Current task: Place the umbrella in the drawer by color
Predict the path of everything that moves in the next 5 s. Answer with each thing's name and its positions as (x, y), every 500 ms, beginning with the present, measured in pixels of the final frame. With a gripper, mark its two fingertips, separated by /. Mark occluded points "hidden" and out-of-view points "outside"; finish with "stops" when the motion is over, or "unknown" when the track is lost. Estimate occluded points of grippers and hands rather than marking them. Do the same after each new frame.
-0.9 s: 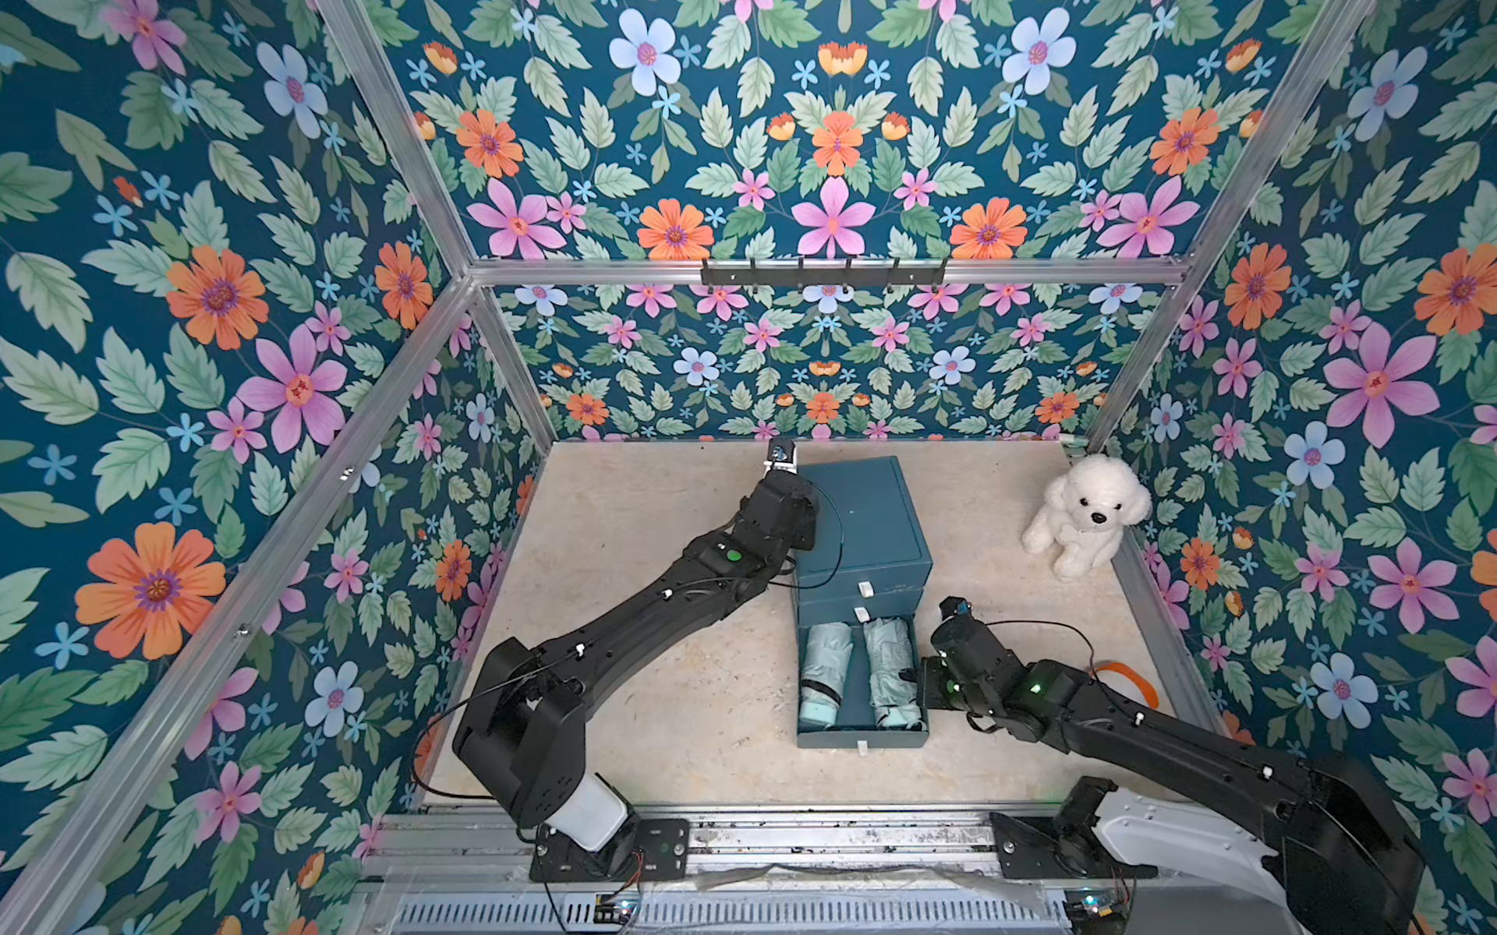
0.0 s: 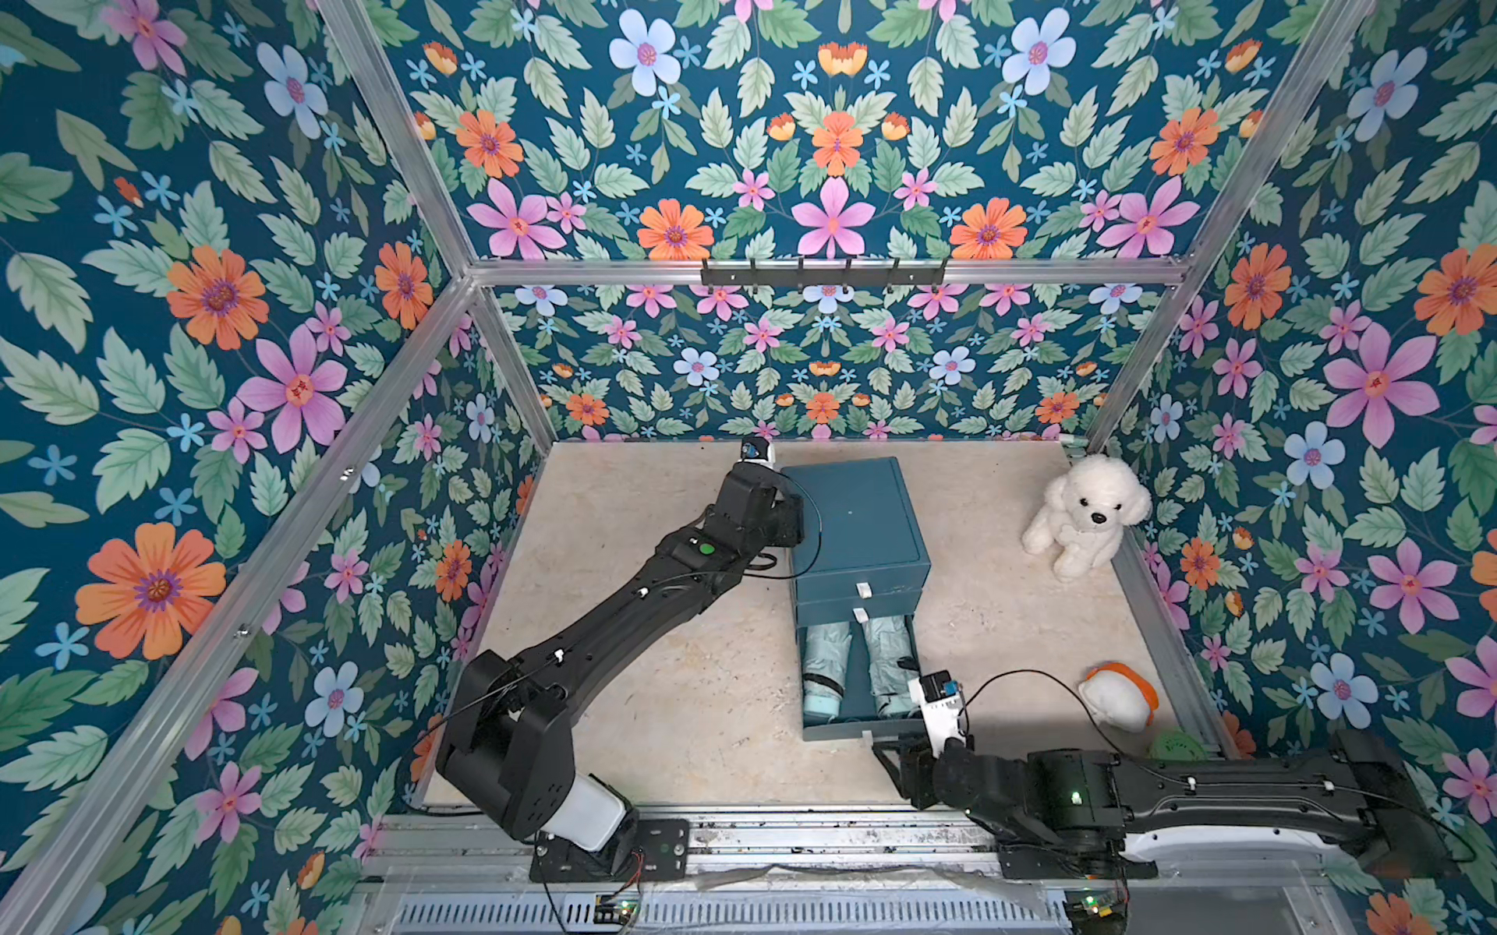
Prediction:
teal drawer: (861, 673) (860, 664) (852, 632) (836, 606) stops
mint umbrella with black strap: (826, 666) (824, 660) (819, 633) hidden hidden hidden hidden hidden hidden hidden hidden
mint folded umbrella: (891, 664) (889, 657) (882, 631) hidden hidden hidden hidden hidden hidden hidden hidden
robot's left gripper: (760, 504)/(797, 504) (771, 503)/(801, 503) (774, 500)/(797, 502) (769, 500)/(792, 503) (769, 501)/(791, 504) (760, 511)/(794, 514) (719, 451)/(778, 451) (600, 511)/(669, 496) (559, 583)/(617, 562) (571, 583)/(628, 566) (574, 575)/(631, 560)
robot's right gripper: (875, 748)/(900, 739) (857, 731)/(890, 722) (829, 687)/(860, 676) (805, 650)/(835, 640) (800, 646)/(832, 634) (786, 683)/(821, 669) (856, 629)/(896, 620) (914, 556)/(972, 561) (1048, 567)/(1108, 601) (1050, 584)/(1109, 610) (1040, 563)/(1098, 583)

